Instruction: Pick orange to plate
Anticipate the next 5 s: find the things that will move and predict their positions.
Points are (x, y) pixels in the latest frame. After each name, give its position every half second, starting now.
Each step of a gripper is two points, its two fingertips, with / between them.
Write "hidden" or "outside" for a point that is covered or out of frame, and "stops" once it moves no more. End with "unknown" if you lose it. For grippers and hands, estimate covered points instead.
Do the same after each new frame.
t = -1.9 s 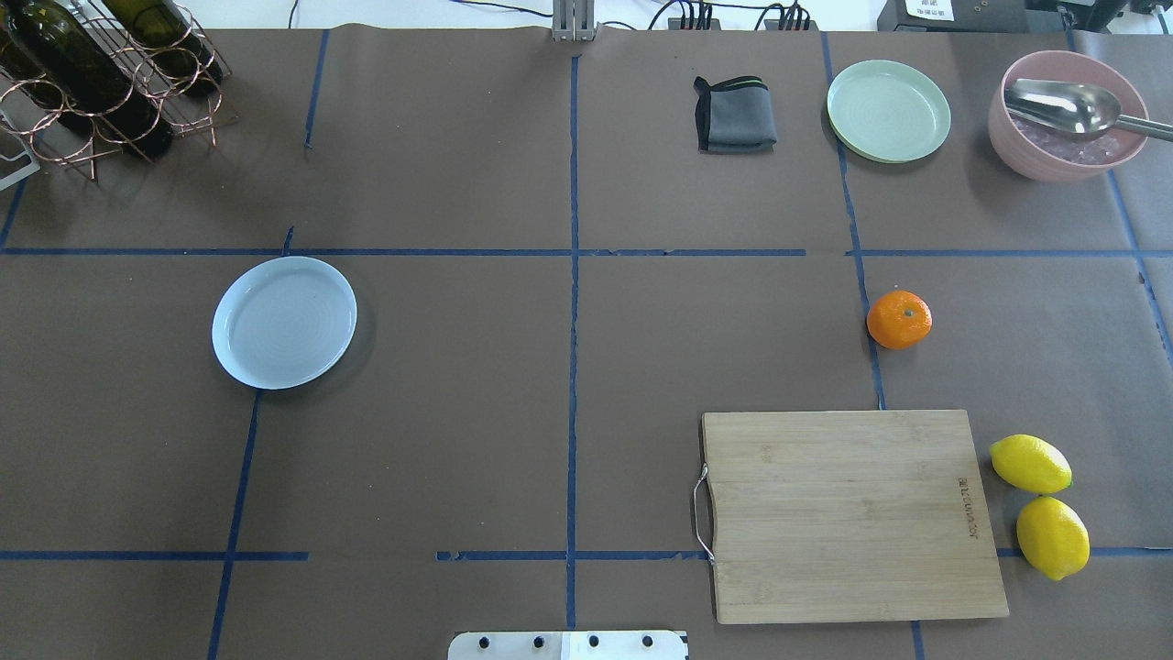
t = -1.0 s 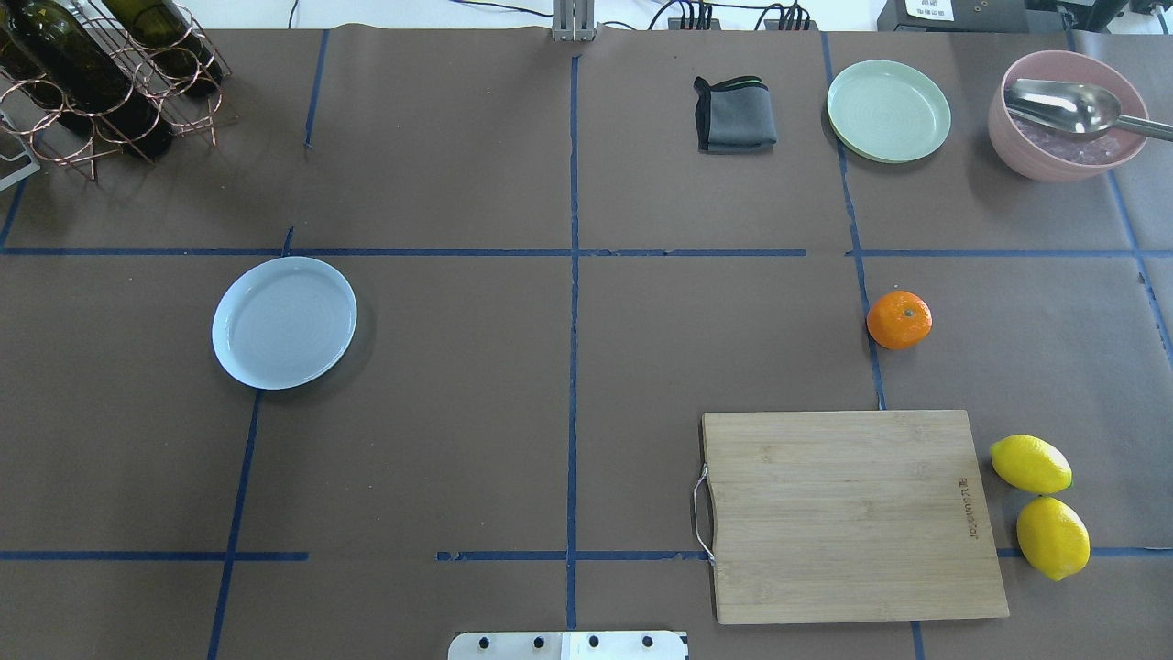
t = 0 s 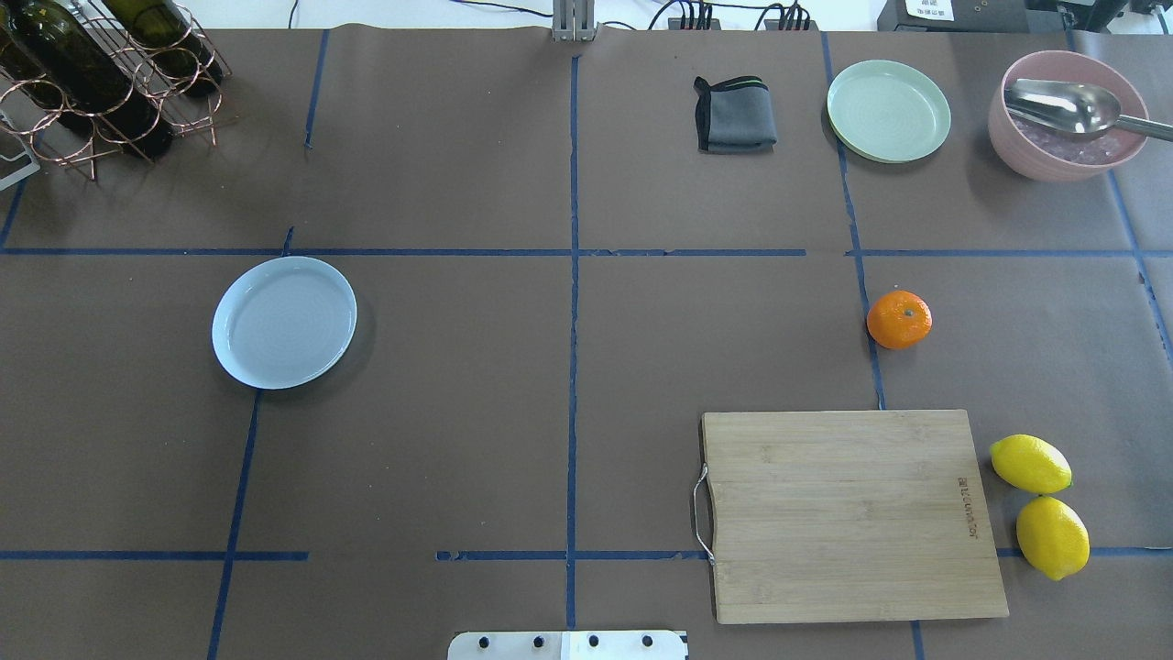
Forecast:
light blue plate: (284, 323) (284, 323) (284, 323) (284, 323) (295, 316) (306, 310) (373, 293) (550, 291) (579, 314) stops
robot's left gripper: outside outside/(56, 219) (113, 279)/(176, 276) (185, 305)/(235, 297) (216, 313)/(238, 310) (239, 307)/(241, 306) (339, 268)/(341, 267) (480, 297)/(482, 296) (504, 323)/(523, 318) (423, 293)/(487, 291) (165, 182)/(238, 208)

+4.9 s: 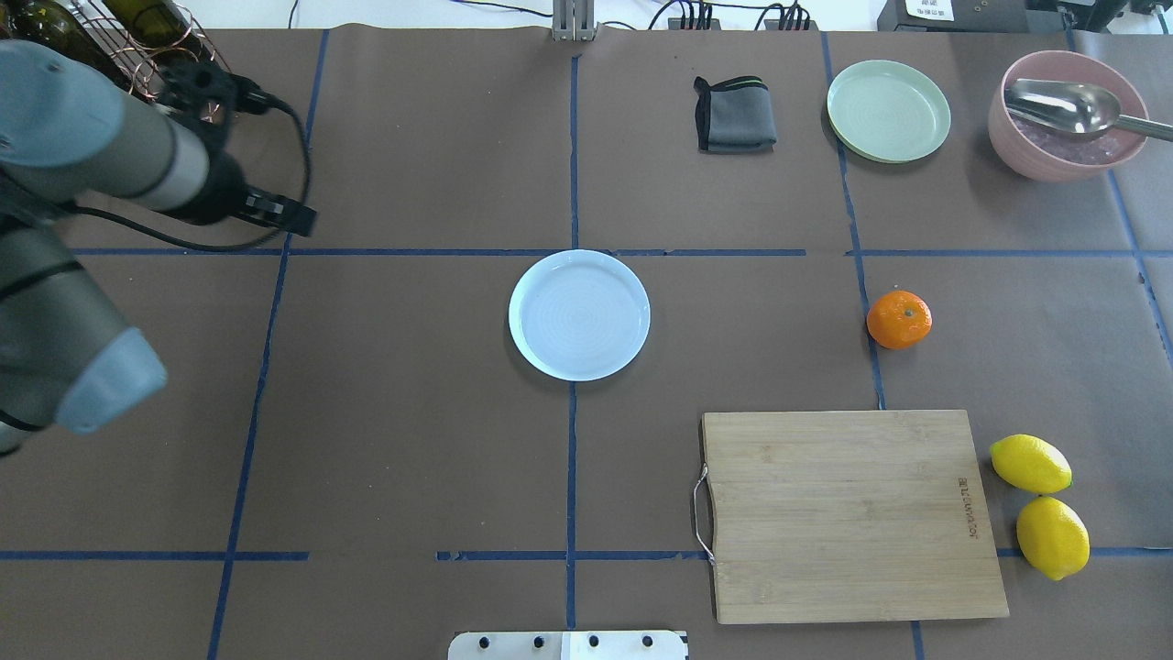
orange: (898, 319) (898, 319) (898, 319) (898, 319) (898, 319) (898, 319) (896, 318) (852, 304) (743, 280) (658, 296) (573, 311)
robot's left gripper: (244, 207)/(316, 228) outside outside outside stops
robot's right gripper: outside outside (1108, 242)/(1161, 220) (946, 267)/(1004, 249) (884, 310)/(946, 291) (876, 335)/(937, 314) (877, 338)/(937, 317) (845, 316)/(891, 300) (694, 290)/(745, 279) (564, 308)/(615, 302) (545, 323)/(601, 315)

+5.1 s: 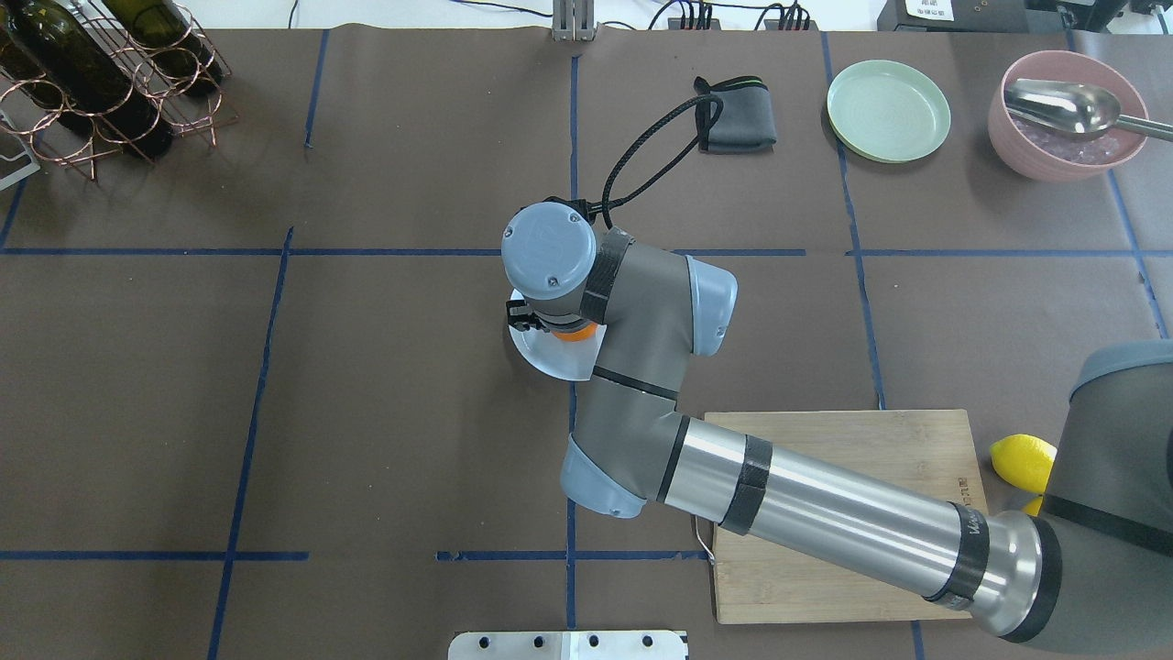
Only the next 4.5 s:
robot's right gripper: (539, 317)/(604, 309) (606, 260)/(674, 244) (822, 190)/(886, 160) (1093, 170)/(1161, 136) outside outside outside outside stops

